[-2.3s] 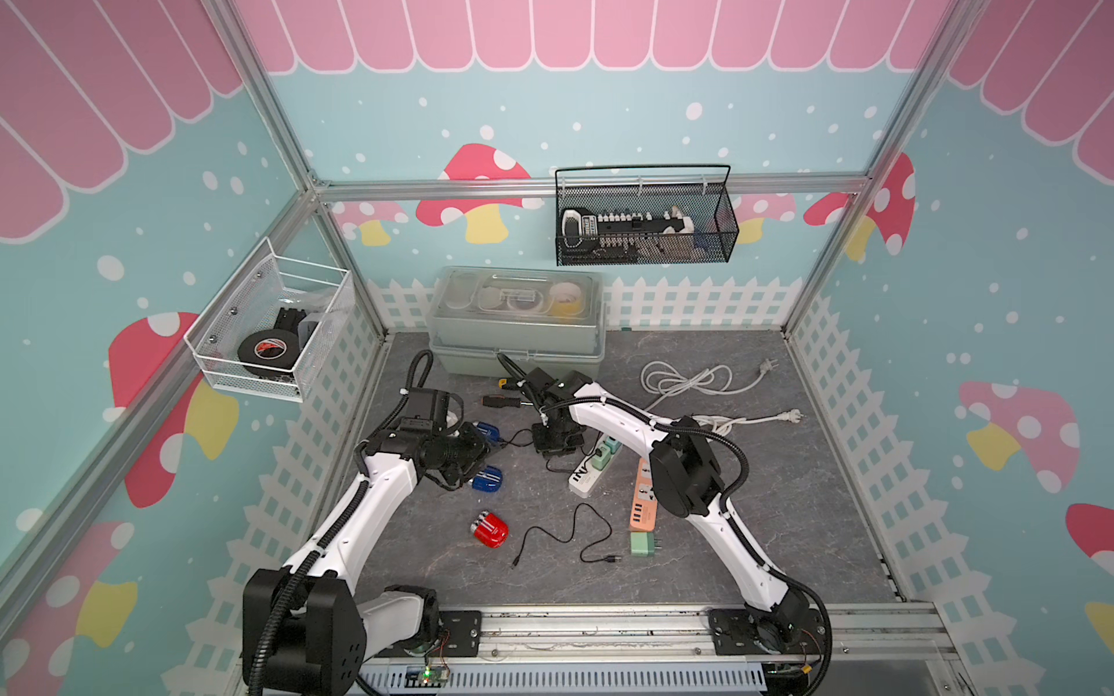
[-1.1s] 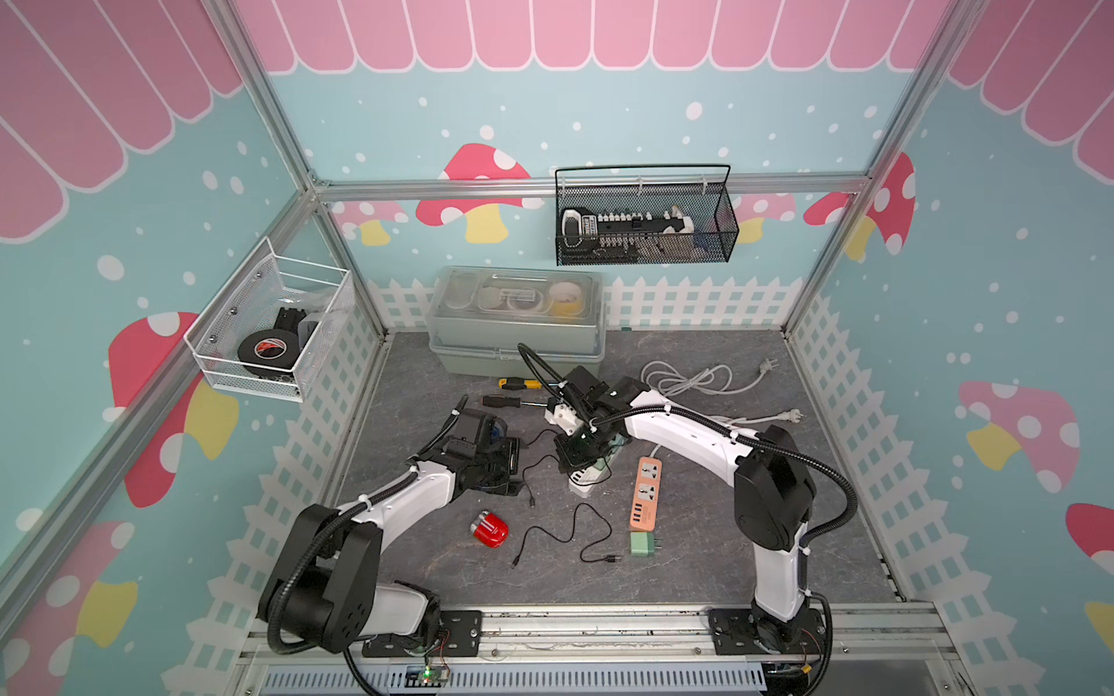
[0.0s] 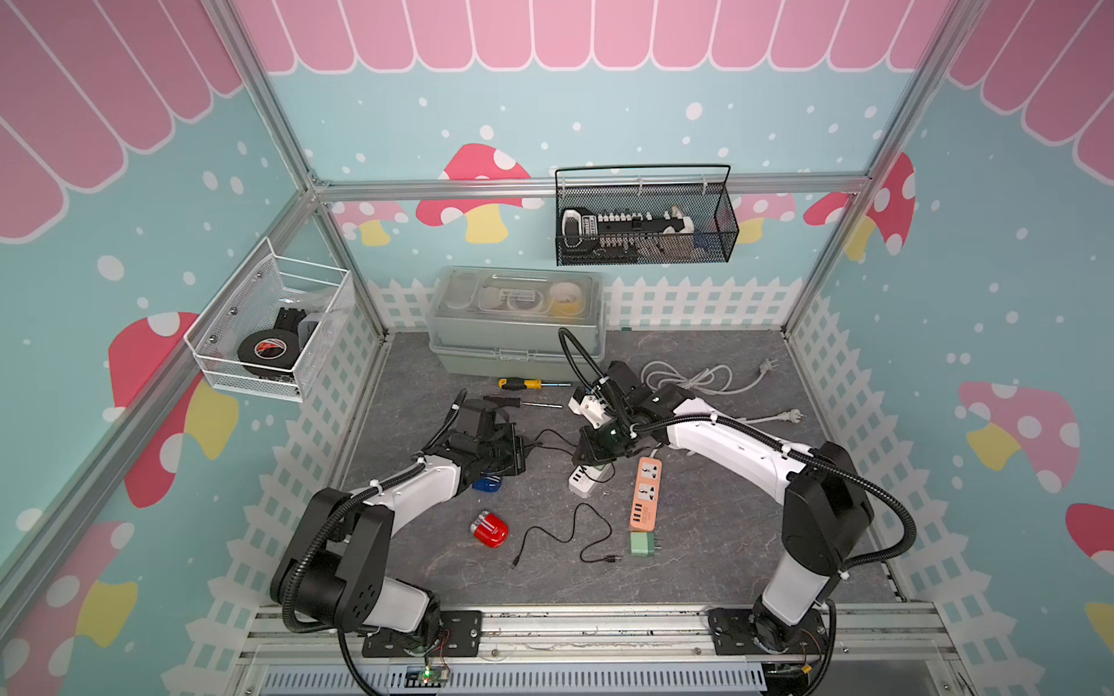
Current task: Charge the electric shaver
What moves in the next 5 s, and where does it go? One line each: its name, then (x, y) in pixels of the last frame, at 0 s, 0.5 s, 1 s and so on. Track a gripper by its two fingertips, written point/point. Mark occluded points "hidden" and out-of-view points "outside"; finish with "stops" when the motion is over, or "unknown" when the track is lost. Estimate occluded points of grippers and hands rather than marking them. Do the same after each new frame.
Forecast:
robot's left gripper: (534, 443)/(533, 443) (536, 407)/(536, 407) (544, 403)/(544, 402) (547, 405)/(547, 405) (543, 414)/(547, 394) (546, 447)/(551, 418) (561, 428)/(560, 409) (561, 417)/(561, 414) (558, 412)/(558, 411) (556, 382)/(556, 381) (552, 372)/(552, 372)
robot's right gripper: (574, 461)/(575, 461) (555, 418)/(569, 423) (540, 422)/(551, 428) (539, 423)/(544, 426) (552, 447)/(553, 447) (561, 439)/(561, 439) (556, 433)/(556, 433) (556, 438)/(556, 438) (568, 437)/(568, 437) (564, 378)/(567, 387) (554, 379)/(556, 389)

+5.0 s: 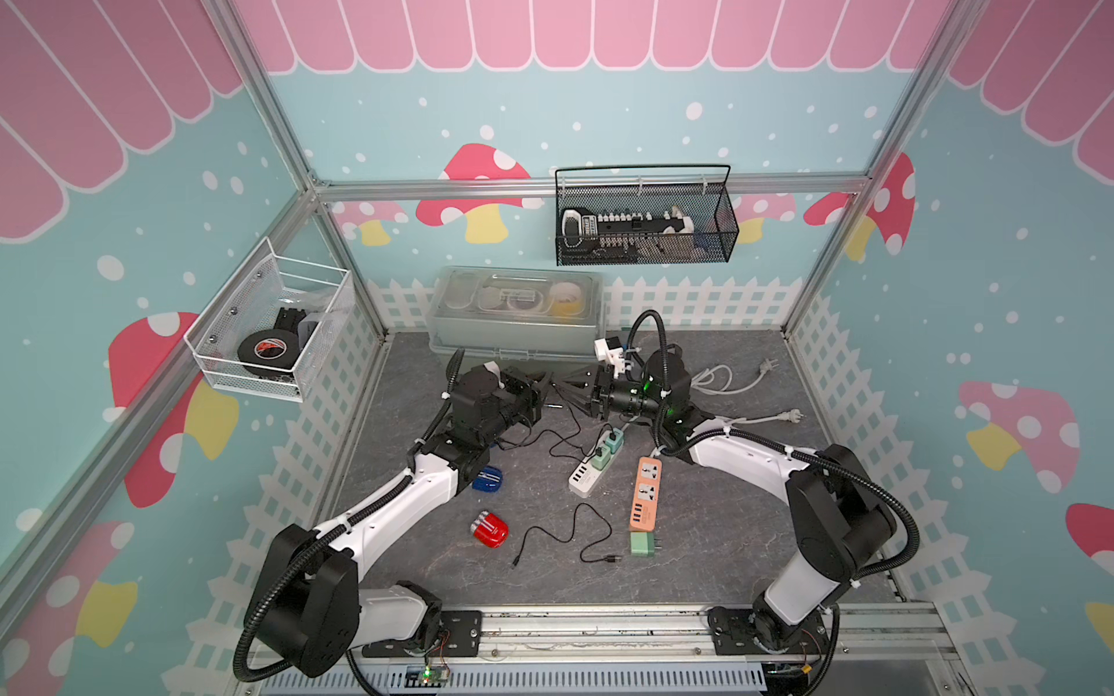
robot's left gripper: (552, 372)/(552, 372) (553, 373)/(553, 373) (554, 374)/(554, 373) (544, 387)/(545, 379) (549, 392)/(550, 387) (551, 390)/(551, 390) (546, 390)/(546, 390) (546, 389)/(546, 389) (546, 389)/(546, 388) (546, 389)/(547, 389) (509, 422)/(516, 397)
robot's right gripper: (554, 379)/(556, 389) (555, 380)/(555, 385) (554, 387)/(554, 389) (557, 397)/(557, 397) (556, 403)/(556, 403) (558, 403)/(558, 403) (549, 397)/(551, 407) (549, 393)/(550, 400) (548, 395)/(548, 398) (548, 395)/(548, 396) (554, 407)/(554, 407)

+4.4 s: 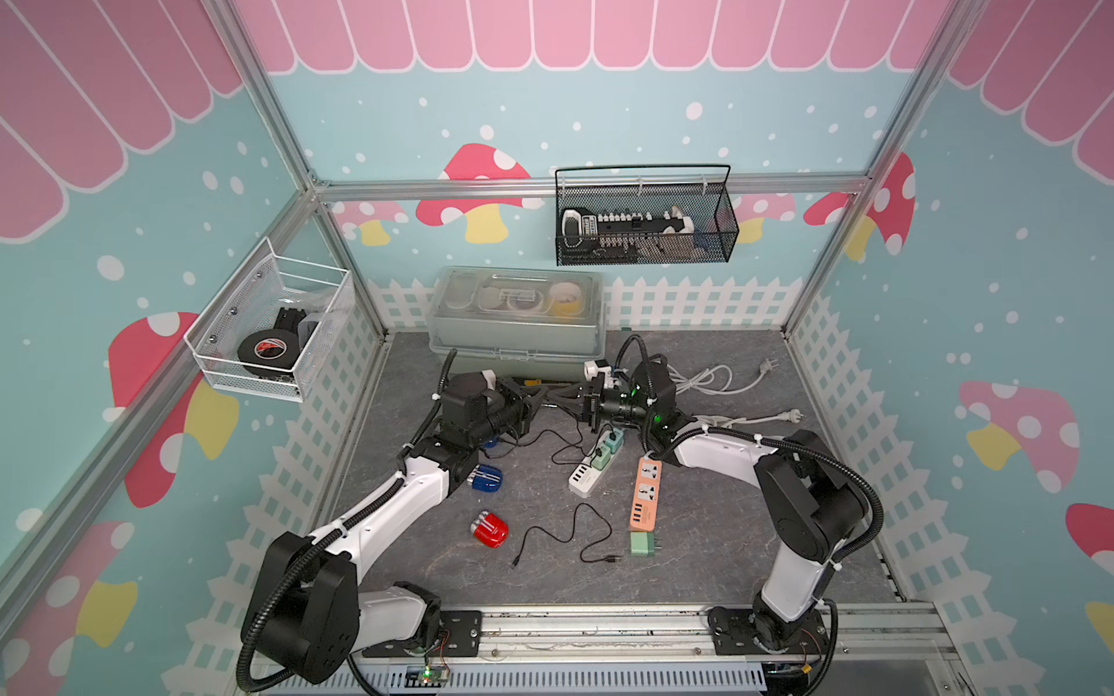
blue electric shaver: (487, 478) (487, 478) (487, 478) (487, 478) (487, 478) (487, 478) (493, 469) (517, 422) stops
robot's left gripper: (546, 389)/(546, 389) (523, 416)/(529, 393) (475, 491)/(482, 457) (480, 480)/(491, 448) (479, 488)/(492, 458) (479, 491)/(488, 468) (484, 483)/(493, 462) (517, 435)/(522, 411) stops
robot's right gripper: (548, 395)/(548, 396) (552, 403)/(552, 404) (563, 430)/(564, 430) (565, 437)/(565, 437) (565, 436)/(565, 436) (565, 434)/(565, 434) (563, 431)/(564, 431) (550, 422)/(550, 422) stops

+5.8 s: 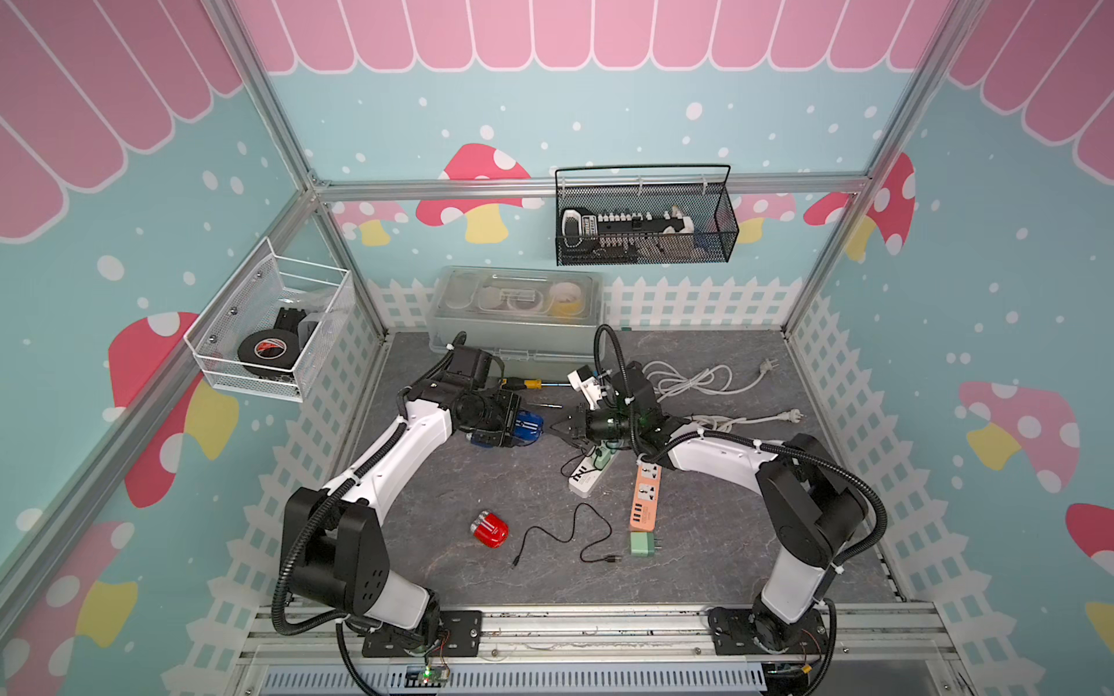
blue electric shaver: (526, 425) (524, 423) (521, 433) (492, 453) (476, 464) stops
black charging cable: (576, 451) (575, 451) (572, 452) (556, 458) (549, 468) (552, 478) stops
black USB cable: (571, 534) (571, 534) (571, 534) (571, 534) (571, 534) (571, 534) (571, 534) (571, 534) (571, 534) (563, 524) (547, 499)
robot's left gripper: (524, 437)/(529, 413) (524, 437)/(529, 413) (525, 442)/(530, 418) (474, 460)/(479, 437) (471, 476)/(477, 455) (470, 476)/(480, 445) (476, 468)/(493, 437) (465, 484)/(481, 453) (462, 486)/(477, 455) (487, 464)/(503, 437) (547, 446)/(562, 428)
robot's right gripper: (543, 427)/(543, 427) (541, 426)/(541, 426) (543, 420)/(552, 425) (590, 421)/(606, 423) (626, 468)/(644, 463) (627, 513)/(642, 502) (616, 558)/(620, 537) (616, 566)/(617, 549) (610, 563)/(610, 559) (594, 508)/(595, 507) (572, 454)/(573, 454)

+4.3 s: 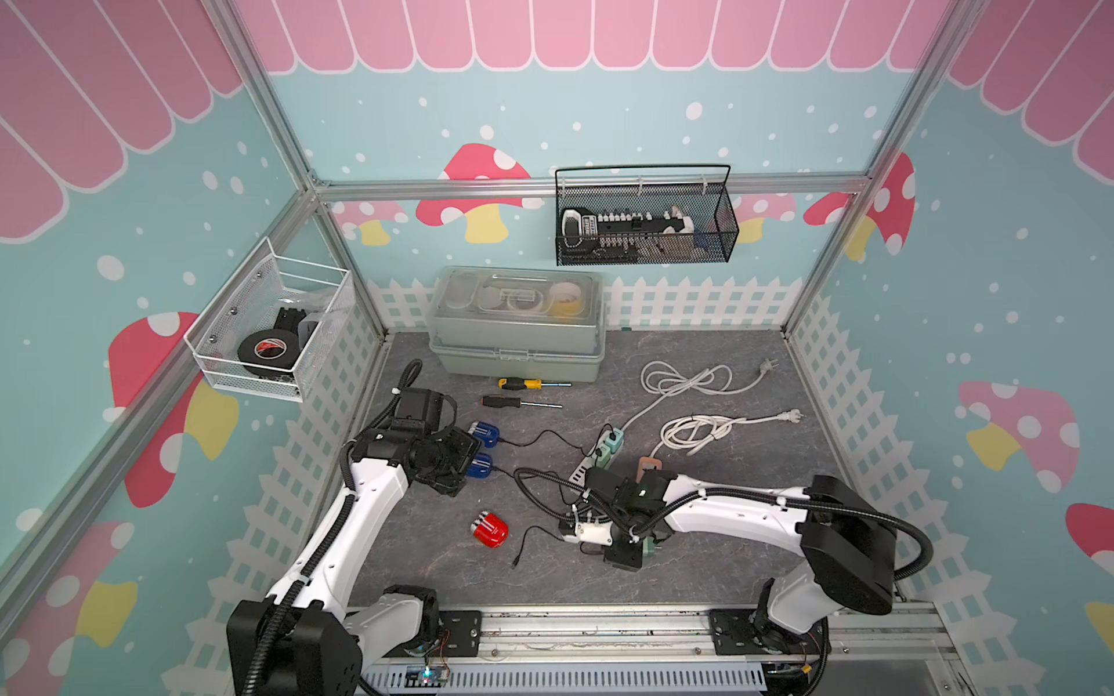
black USB cable: (571, 534) (551, 508) (547, 486) (547, 481) (544, 475) (541, 470) stops
robot's left gripper: (467, 478)/(482, 449) (533, 442)/(550, 421) (556, 440)/(567, 426) (568, 424)/(568, 424) (551, 415)/(551, 415) (539, 410)/(539, 410) (537, 411)/(537, 411) (537, 411)/(537, 411) (538, 411)/(538, 411) (536, 416)/(540, 402) (551, 405)/(554, 396)
robot's right gripper: (610, 556)/(610, 555) (576, 473)/(576, 473) (568, 445)/(568, 445) (564, 434)/(564, 434) (564, 413)/(567, 421) (563, 408)/(565, 416) (552, 411)/(554, 417) (550, 418)/(552, 423) (549, 417)/(550, 419) (556, 409)/(556, 409) (560, 401)/(560, 401)

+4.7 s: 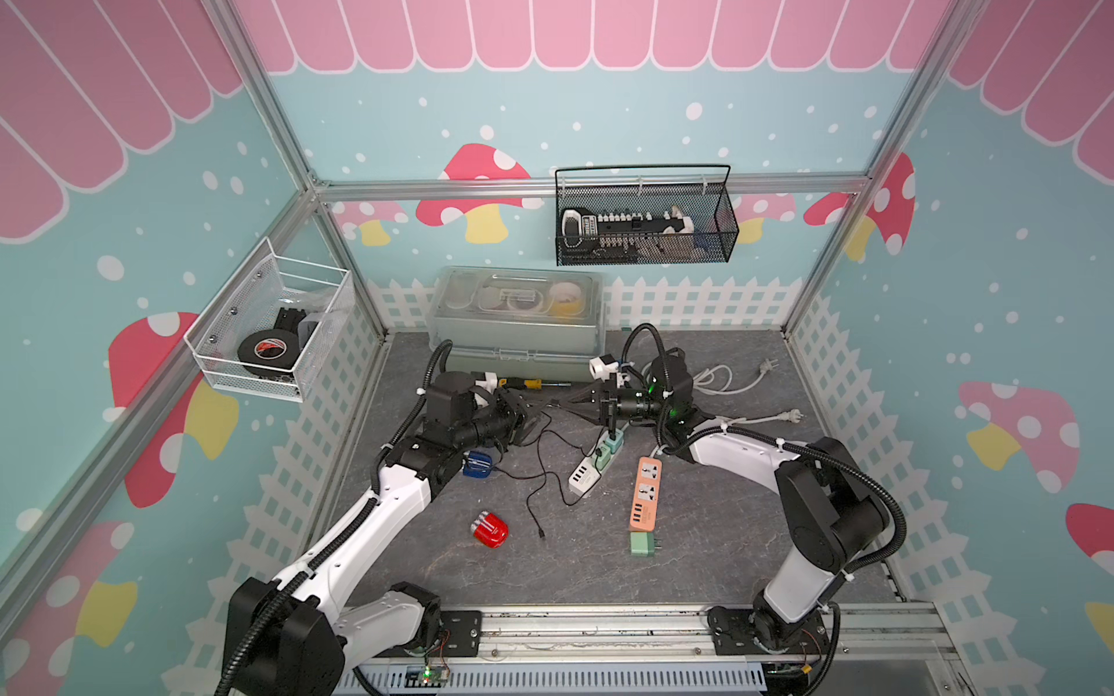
robot's left gripper: (543, 413)/(548, 400) (553, 402)/(554, 397) (554, 399)/(555, 396) (554, 401)/(555, 398) (553, 403)/(553, 402) (538, 407)/(538, 407) (535, 413)/(535, 412) (534, 417)/(534, 417) stops
robot's right gripper: (560, 402)/(560, 403) (560, 402)/(560, 402) (560, 400)/(560, 401) (559, 402)/(559, 402) (562, 400)/(564, 414) (625, 528)/(638, 549) (636, 534)/(649, 559) stops

